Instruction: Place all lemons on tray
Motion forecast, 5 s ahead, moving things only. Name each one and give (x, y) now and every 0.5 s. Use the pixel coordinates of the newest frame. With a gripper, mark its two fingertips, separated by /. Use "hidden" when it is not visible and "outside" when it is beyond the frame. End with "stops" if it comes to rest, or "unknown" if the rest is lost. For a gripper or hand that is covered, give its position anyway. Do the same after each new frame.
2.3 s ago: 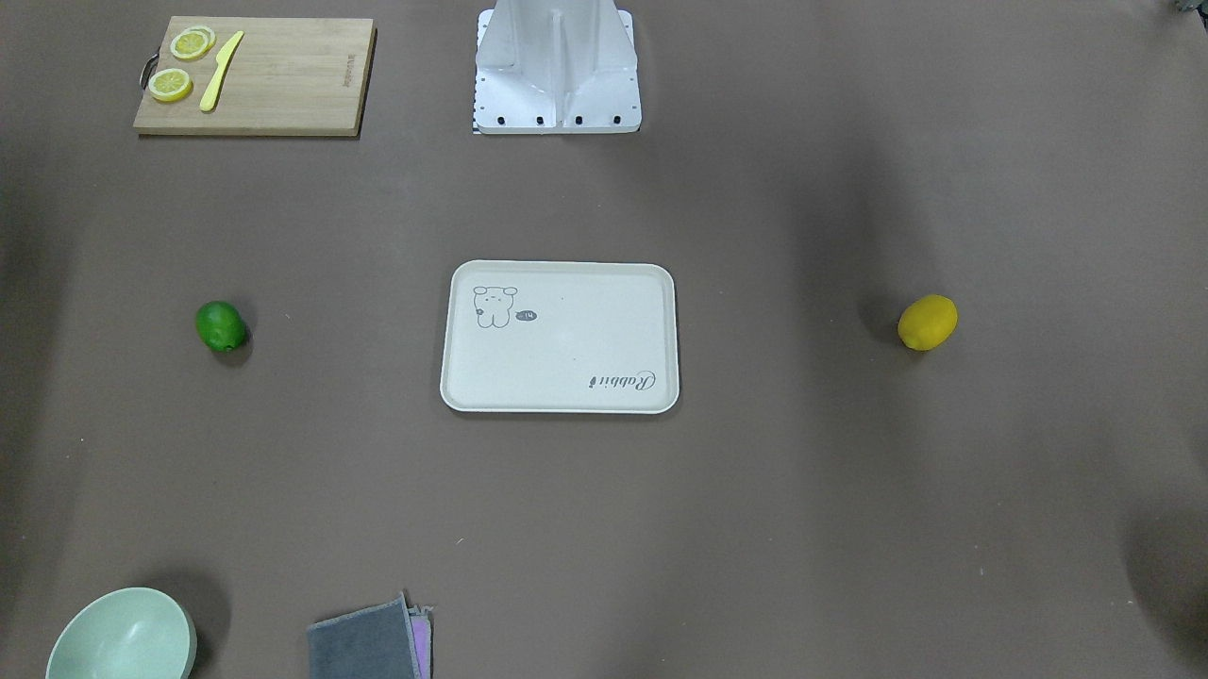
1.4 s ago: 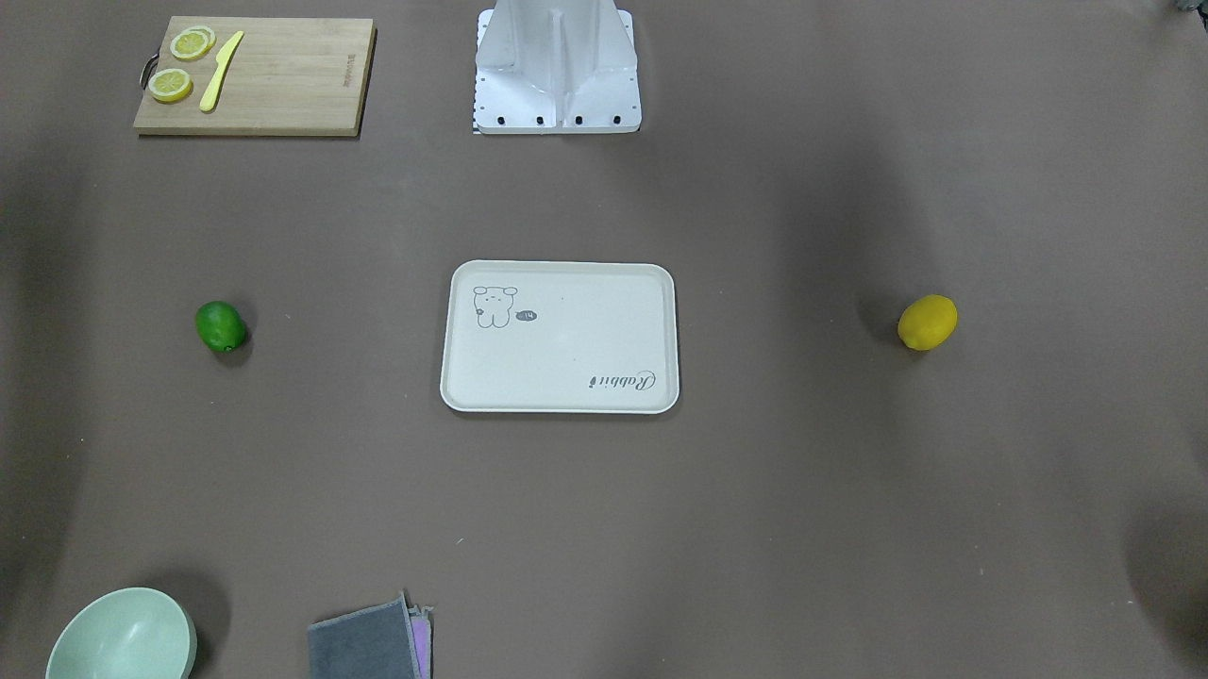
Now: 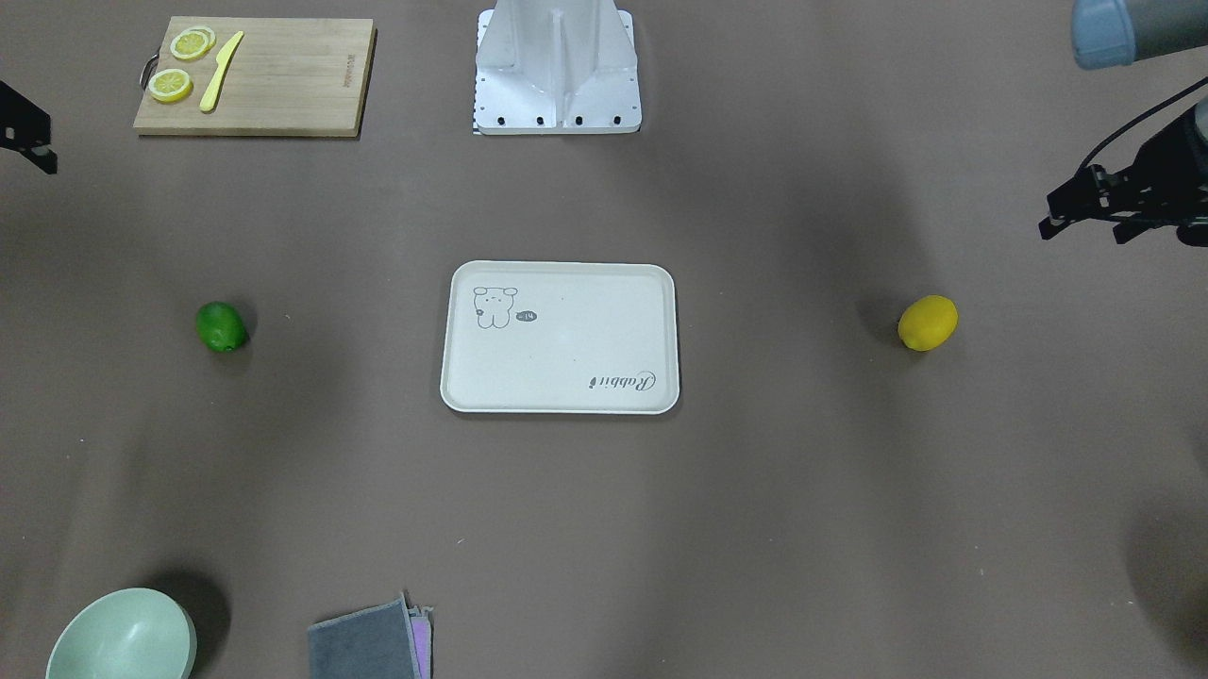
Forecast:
yellow lemon: (927, 323) (927, 323) (927, 323) (927, 323) (927, 323) (927, 323) (927, 322) (926, 319) (925, 315) (924, 310) (920, 299)
robot's left gripper: (1113, 238)/(1044, 233) (1049, 254)/(983, 254) (996, 288)/(935, 292) (973, 322)/(910, 326) (970, 351)/(909, 352) (966, 356)/(905, 356) (972, 345)/(914, 345) (967, 328)/(911, 329) (951, 325)/(894, 327) stops
robot's right gripper: (60, 169)/outside (192, 239)/(109, 252) (216, 308)/(137, 322) (213, 332)/(134, 346) (207, 349)/(128, 362) (212, 318)/(137, 327) (246, 274)/(175, 280) (260, 283)/(190, 290) (253, 298)/(182, 306) (251, 319)/(182, 328) (244, 326)/(202, 333)

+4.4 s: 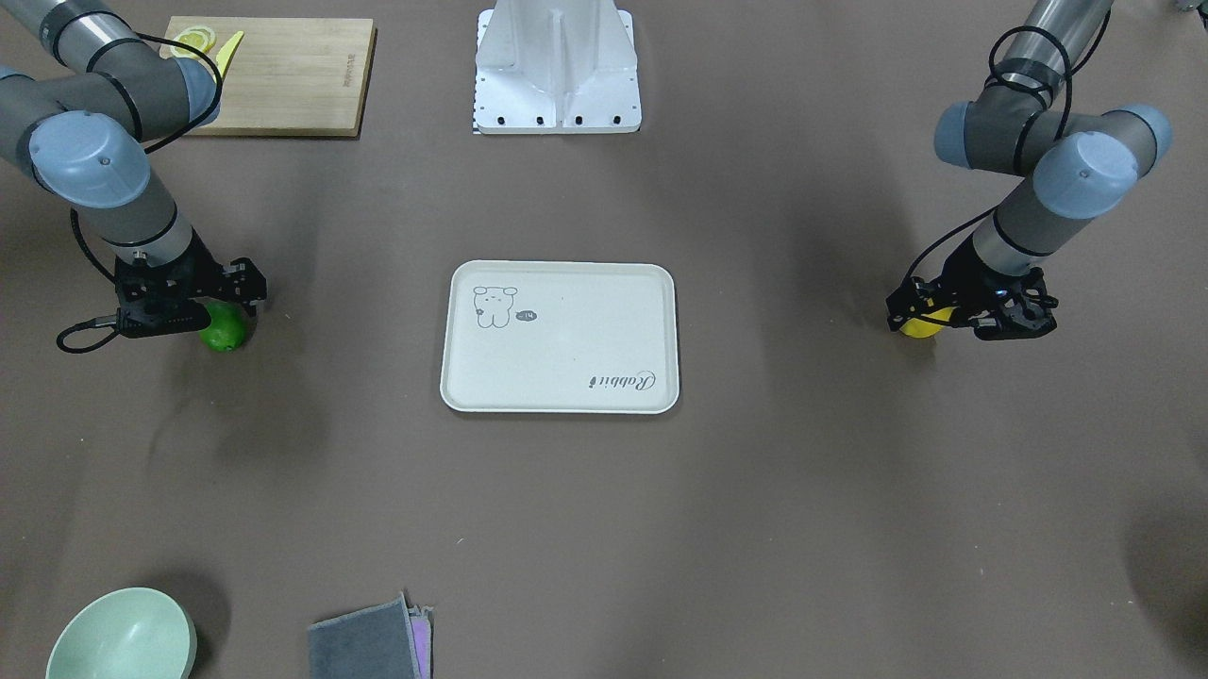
green lime: (221, 326) (209, 319) (196, 313) (239, 312) (329, 316) (418, 320) (464, 318) (484, 313) (485, 306) stops
yellow lemon: (925, 313) (921, 302) (917, 290) (875, 285) (801, 286) (726, 287) (668, 299) (637, 307) stops
robot's left gripper: (950, 325)/(894, 327) (946, 324)/(895, 326) (936, 312)/(889, 313) (927, 280)/(873, 285) (841, 268)/(773, 278) (744, 291)/(681, 305) (687, 318)/(633, 332) (656, 309)/(605, 321) (658, 313)/(609, 322) (656, 312)/(608, 321) (670, 303)/(610, 313)
robot's right gripper: (251, 312)/(181, 321) (247, 327)/(197, 334) (232, 318)/(190, 323) (213, 291)/(164, 295) (292, 282)/(235, 284) (464, 316)/(413, 317) (509, 330)/(465, 331) (501, 306)/(461, 307) (498, 303)/(460, 303) (499, 302)/(461, 301) (515, 297)/(450, 295)

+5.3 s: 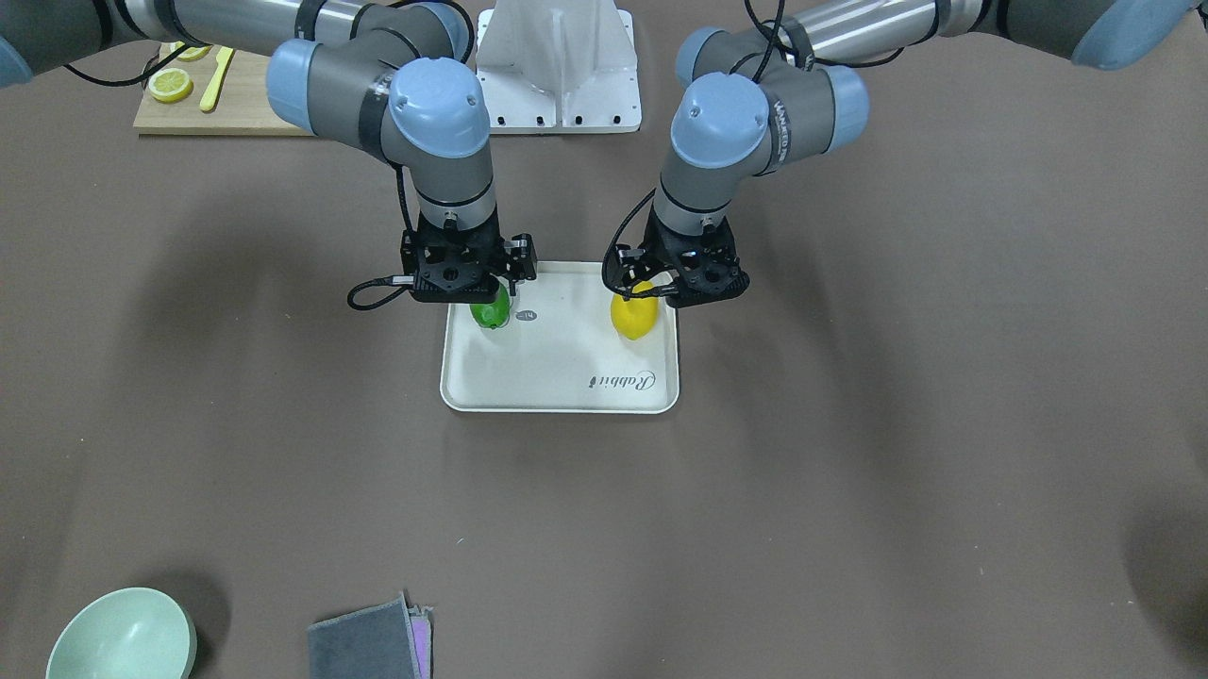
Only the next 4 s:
robot's left gripper: (690, 285)/(628, 296) (834, 254)/(761, 260) (1078, 282)/(997, 282) outside/(1132, 290) outside/(1204, 261) outside outside outside outside
robot's right gripper: (508, 291)/(440, 289) (376, 233)/(291, 234) (132, 236)/(30, 243) outside outside outside outside outside outside

